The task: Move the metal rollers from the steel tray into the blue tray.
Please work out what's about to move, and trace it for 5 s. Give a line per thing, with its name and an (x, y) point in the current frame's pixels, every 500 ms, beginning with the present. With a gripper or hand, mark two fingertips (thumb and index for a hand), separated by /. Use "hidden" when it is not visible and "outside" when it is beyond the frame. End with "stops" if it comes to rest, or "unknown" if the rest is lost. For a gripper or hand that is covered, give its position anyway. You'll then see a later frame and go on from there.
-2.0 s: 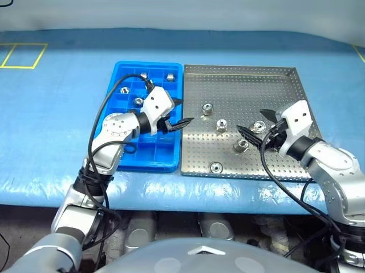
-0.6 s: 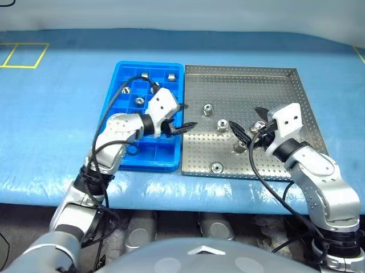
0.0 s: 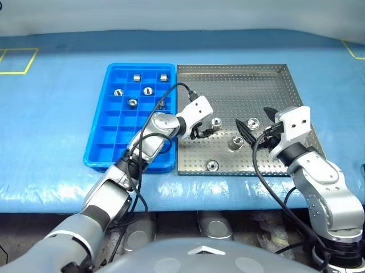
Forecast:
metal roller: hidden hidden hidden hidden (197, 107) (196, 107) (195, 107) (194, 89) (138, 98) (121, 111) hidden
metal roller: (216, 123) (212, 121) (212, 112) (212, 103) (211, 93) (208, 83) (204, 73) (202, 71) (214, 73) (221, 74) (222, 75)
metal roller: (236, 143) (233, 142) (233, 142) (233, 142) (233, 142) (231, 141) (230, 140) (228, 139) (237, 144) (241, 146) (242, 147)
left gripper: (208, 114)/(217, 130) (208, 115)/(217, 130) (204, 104)/(213, 116) (200, 94)/(210, 102) (194, 92)/(204, 97) (193, 97)/(203, 102) (193, 102)/(201, 108) (191, 84)/(200, 90) (135, 93)/(144, 102) (118, 106)/(126, 114) (153, 94)/(165, 105)
right gripper: (236, 119)/(263, 107) (235, 120)/(263, 109) (234, 118)/(262, 107) (233, 117)/(262, 105) (232, 114)/(261, 102) (233, 114)/(263, 103) (235, 115)/(265, 104) (232, 114)/(262, 103) (218, 114)/(245, 101) (213, 115)/(238, 101) (221, 121)/(247, 108)

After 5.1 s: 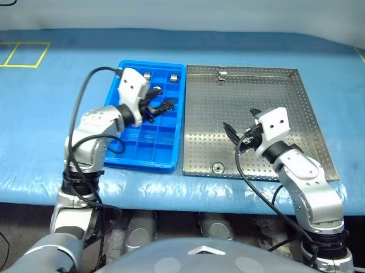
metal roller: hidden (106, 118) (104, 119) (101, 121) (101, 121) (102, 121) (102, 120) (101, 121) stops
metal roller: (222, 75) (209, 72) (206, 72) (202, 72) (202, 72) (203, 72) (204, 72) (202, 72) stops
metal roller: (218, 168) (210, 165) (209, 164) (207, 163) (209, 162) (212, 153) (212, 144) (214, 136) (214, 133) (214, 127) (215, 123)
metal roller: (242, 147) (233, 142) (231, 140) (228, 139) stops
left gripper: (161, 90)/(175, 102) (198, 147)/(201, 164) (207, 147)/(212, 163) (209, 154)/(211, 162) (206, 155)/(206, 159) (206, 138)/(208, 140) (206, 136)/(211, 148) (212, 133)/(216, 144) (206, 131)/(212, 140) (209, 123)/(218, 134) (209, 116)/(221, 127)
right gripper: (223, 122)/(250, 109) (241, 128)/(270, 118) (241, 129)/(271, 119) (242, 128)/(272, 118) (242, 125)/(273, 114) (242, 126)/(272, 114) (242, 125)/(272, 114) (242, 126)/(272, 114) (241, 126)/(271, 114) stops

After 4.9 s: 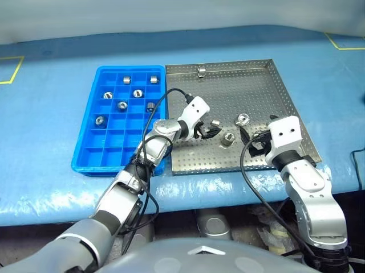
metal roller: (100, 121) (97, 122) (95, 123) (106, 118) (117, 113) (120, 112) (116, 114) (109, 117) (93, 124) stops
metal roller: (201, 72) (198, 71) (196, 71) (209, 73) (223, 75) (226, 75) (222, 74) (212, 73) (194, 71) (190, 71) hidden
metal roller: (215, 123) (213, 119) (210, 114) (171, 123) (131, 132) (112, 139) (108, 144) (102, 152) (89, 161) stops
metal roller: (228, 139) (225, 138) (224, 138) (232, 143) (241, 148) (243, 149) (241, 146) (236, 142) (224, 137) (220, 136) (220, 135)
metal roller: (259, 136) (257, 134) (256, 134) hidden hidden hidden hidden (268, 140) (255, 133) stops
left gripper: (209, 116)/(221, 129) (210, 116)/(221, 120) (209, 109)/(218, 113) (169, 118)/(178, 124) (128, 128)/(137, 135) (133, 131)/(141, 141) (186, 131)/(195, 145) (226, 133)/(234, 148) (230, 131)/(237, 142) (225, 126)/(231, 133) (216, 98)/(221, 105)
right gripper: (240, 126)/(270, 115) (238, 128)/(268, 118) (236, 126)/(266, 115) (227, 123)/(254, 111) (217, 121)/(242, 107) (222, 122)/(250, 109) (240, 125)/(279, 116) (258, 129)/(308, 125) (265, 130)/(318, 128) (263, 124)/(318, 124) (259, 122)/(313, 121)

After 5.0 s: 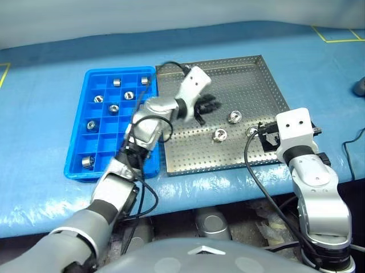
metal roller: (92, 125) (108, 117) (99, 122) hidden hidden hidden hidden hidden (115, 114) stops
metal roller: hidden (212, 73) (200, 72) (199, 71) (199, 71) (220, 74) (224, 75) (221, 74) stops
metal roller: (88, 162) (102, 152) (94, 158) (93, 158) (93, 158) (106, 149) (109, 147) hidden hidden hidden hidden
metal roller: (220, 135) (232, 139) (223, 136) (192, 119) (155, 98) (133, 115) (129, 130) hidden hidden hidden hidden
metal roller: (253, 132) (267, 139) hidden hidden hidden hidden hidden hidden hidden hidden hidden
left gripper: (216, 98)/(221, 105) (218, 114)/(233, 134) (222, 131)/(232, 149) (192, 114)/(202, 128) (154, 93)/(165, 103) (130, 109)/(143, 118) (137, 102)/(155, 117) (159, 96)/(179, 114) stops
right gripper: (259, 122)/(313, 121) (250, 119)/(300, 115) (258, 123)/(310, 124) (242, 128)/(283, 122) (219, 133)/(248, 118) (213, 131)/(237, 112) (233, 115)/(273, 109) (246, 116)/(286, 119) (249, 119)/(283, 122) (255, 119)/(277, 122) (251, 115)/(272, 117)

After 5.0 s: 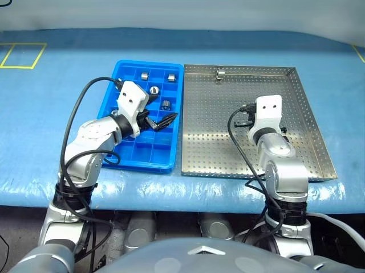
metal roller: (115, 114) (115, 114) (116, 113) (116, 113) (112, 115) (108, 117) (103, 119) (91, 125) hidden hidden hidden
metal roller: (220, 74) (220, 74) (221, 74) (221, 75) (217, 74) (212, 73) (206, 72) (192, 71) (194, 71) (196, 71) (205, 72)
metal roller: hidden hidden hidden hidden hidden hidden (96, 155) (87, 162) hidden hidden hidden
metal roller: hidden hidden hidden hidden hidden hidden (116, 138) (106, 143) hidden hidden (115, 138)
metal roller: hidden hidden hidden hidden hidden hidden hidden (253, 133) (249, 121) (243, 106) (193, 106)
left gripper: (159, 95)/(178, 113) (159, 97)/(179, 114) (160, 98)/(179, 115) (160, 99)/(180, 115) (176, 97)/(195, 115) (195, 95)/(212, 115) (215, 93)/(230, 115) (209, 107)/(224, 129) (194, 99)/(210, 119) (178, 89)/(196, 108) (135, 82)/(157, 100)
right gripper: (251, 115)/(272, 117) (258, 114)/(277, 118) (256, 117)/(273, 120) (254, 120)/(269, 122) (255, 122)/(272, 124) (256, 124)/(275, 126) (257, 126)/(278, 128) (254, 123)/(273, 126) (242, 114)/(263, 114) (229, 101)/(253, 100) (178, 108)/(199, 102)

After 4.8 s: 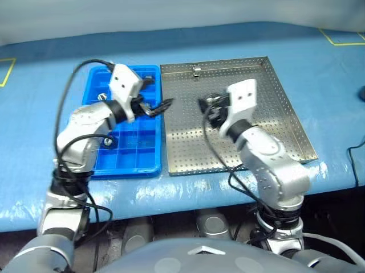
metal roller: (197, 71) (218, 73) (227, 75) (231, 77) (222, 109) (216, 109) (217, 108) (218, 109) (204, 104) (170, 119) (144, 144)
metal roller: (108, 141) (124, 134) (131, 131) (133, 130) (129, 131) (123, 134) hidden hidden (121, 134) (123, 134) (124, 133)
metal roller: (213, 101) (162, 115) (156, 115) (158, 116) (152, 118) (145, 117) stops
left gripper: (154, 80)/(174, 100) (106, 84)/(131, 100) (98, 88)/(124, 104) (108, 90)/(133, 105) (135, 94)/(156, 110) (147, 93)/(168, 110) (150, 96)/(170, 113) (147, 97)/(168, 114) (138, 92)/(158, 110) (124, 90)/(144, 108) (119, 90)/(140, 108)
right gripper: (198, 100)/(220, 96) (149, 120)/(168, 111) (147, 120)/(162, 112) (154, 110)/(170, 101) (208, 114)/(227, 107) (215, 111)/(234, 107) (210, 107)/(230, 105) (208, 107)/(226, 106) (192, 101)/(210, 97) (154, 116)/(175, 111) (127, 137)/(149, 127)
human hand: outside outside (317, 106)/(313, 100) (265, 94)/(263, 87) (228, 109)/(221, 105) outside outside outside outside outside outside

